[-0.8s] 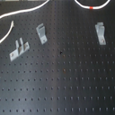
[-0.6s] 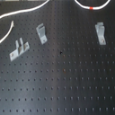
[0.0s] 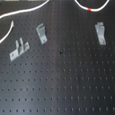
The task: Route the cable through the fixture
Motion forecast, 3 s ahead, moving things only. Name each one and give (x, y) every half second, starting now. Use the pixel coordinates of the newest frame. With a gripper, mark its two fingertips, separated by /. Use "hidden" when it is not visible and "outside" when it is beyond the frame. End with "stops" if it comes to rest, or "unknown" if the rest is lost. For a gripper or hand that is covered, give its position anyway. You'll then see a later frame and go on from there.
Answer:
white cable with red marker: (92, 10) (92, 11) (101, 12) (98, 19) (96, 24) (95, 25) (94, 25)
robot gripper: outside outside (101, 16)/(102, 15) (97, 22)/(98, 20) (94, 26)/(95, 24) (93, 27)/(94, 25) (92, 28)/(93, 26)

